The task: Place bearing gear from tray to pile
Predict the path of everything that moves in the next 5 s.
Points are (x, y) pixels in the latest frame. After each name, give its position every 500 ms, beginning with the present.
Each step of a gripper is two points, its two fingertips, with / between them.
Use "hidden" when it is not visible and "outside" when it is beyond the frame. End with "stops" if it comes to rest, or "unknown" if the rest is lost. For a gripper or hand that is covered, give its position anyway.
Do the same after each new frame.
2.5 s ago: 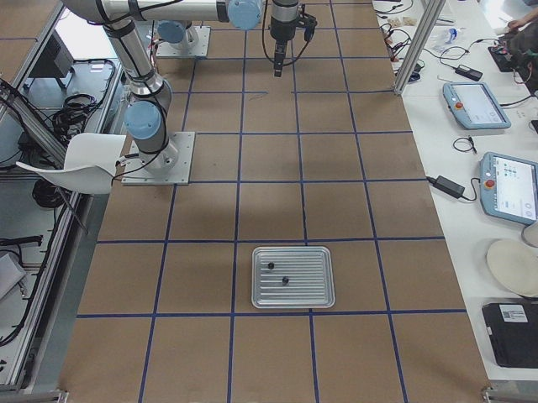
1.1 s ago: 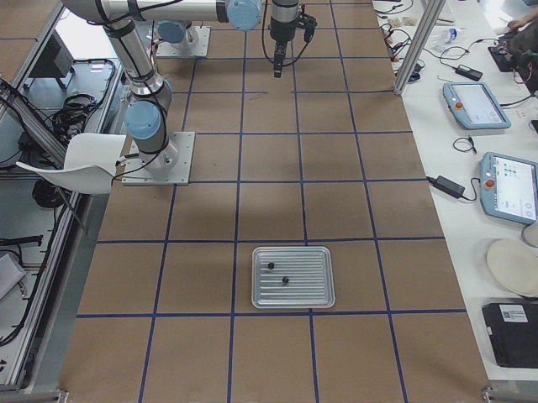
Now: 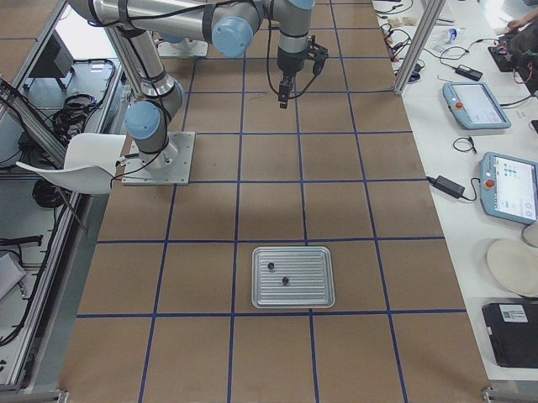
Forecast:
small black bearing gear: (285, 280) (285, 280) (285, 280) (285, 280) hidden hidden hidden hidden hidden hidden (323, 233)
robot's right gripper: (290, 89)/(284, 107) (284, 139)/(279, 162) (278, 206)/(275, 233) (274, 243)/(269, 270) (281, 261)/(277, 288) (287, 271)/(282, 295) (290, 270)/(286, 287) (290, 270)/(287, 287) (290, 271)/(287, 287) (289, 277)/(288, 283) (304, 254)/(303, 261)

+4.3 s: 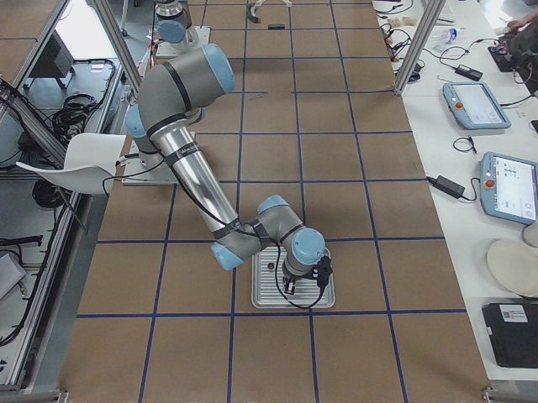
small black bearing gear: hidden hidden (322, 228) (316, 172) (309, 115) (298, 85) (289, 81) (284, 84) (280, 87) hidden hidden
robot's left gripper: outside outside outside outside outside outside outside outside outside outside/(301, 7) (288, 37)/(291, 49)
robot's right gripper: (290, 274)/(287, 285) (292, 273)/(290, 280) (321, 217)/(321, 223) (327, 152)/(327, 157) (315, 104)/(316, 108) (297, 79)/(297, 82) (285, 81)/(285, 85) (279, 83)/(280, 87) (281, 83)/(282, 87) (297, 81)/(298, 96) (305, 115)/(303, 133)

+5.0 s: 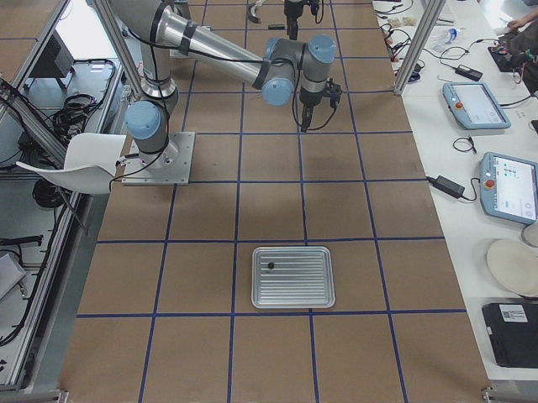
small black bearing gear: hidden hidden hidden hidden hidden hidden (295, 30) (287, 24) (279, 18) stops
robot's left gripper: (289, 33)/(291, 45) (277, 70)/(278, 82) (277, 78)/(278, 90) (280, 80)/(281, 91) (281, 85)/(281, 89) (291, 72)/(291, 76) (295, 30)/(295, 34) (287, 10)/(287, 13) (278, 12)/(278, 15) (276, 14)/(276, 17) (279, 4)/(278, 14)
robot's right gripper: (305, 112)/(303, 129) (294, 155)/(291, 176) (276, 203)/(275, 228) (268, 241)/(268, 265) (269, 256)/(267, 278) (270, 258)/(268, 277) (273, 261)/(271, 278) (272, 261)/(270, 277) (272, 262)/(270, 275) (270, 263)/(269, 270) (286, 234)/(287, 241)

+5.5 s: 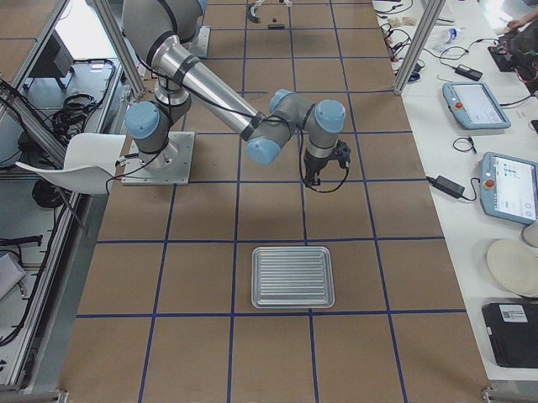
small black bearing gear: (310, 184) (303, 144) (297, 104) (290, 86) (283, 87) (277, 88) (277, 88) (277, 88) (277, 88) hidden hidden
robot's left gripper: outside/(281, 3) outside outside outside outside outside/(288, 1) outside/(289, 7) (290, 29)/(291, 40) (284, 70)/(285, 82) (277, 82)/(278, 94) (276, 85)/(277, 93)
robot's right gripper: (308, 181)/(308, 187) (312, 126)/(312, 131) (298, 89)/(298, 93) (289, 80)/(289, 84) (279, 82)/(279, 85) (276, 82)/(276, 87) (286, 76)/(287, 91) (300, 88)/(301, 106) (296, 75)/(295, 93) (294, 66)/(292, 84) (290, 60)/(288, 77)

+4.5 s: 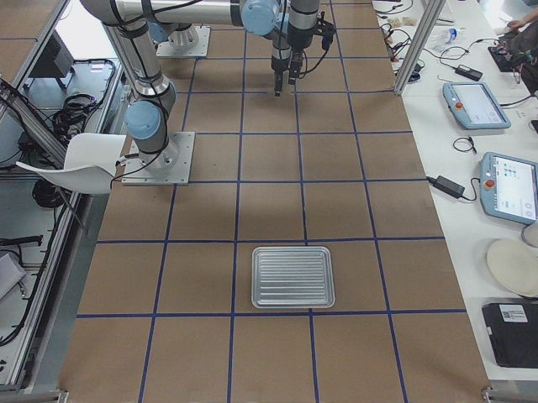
robot's left gripper: (277, 82)/(278, 94) (276, 86)/(277, 92) (279, 79)/(279, 82) (291, 47)/(291, 50) (295, 16)/(295, 20) (282, 3)/(282, 6) (272, 6)/(272, 8) (272, 10)/(272, 11) (280, 2)/(279, 7) outside/(286, 1) outside
robot's right gripper: (294, 65)/(292, 83) (289, 60)/(288, 77) (287, 59)/(286, 76) stops

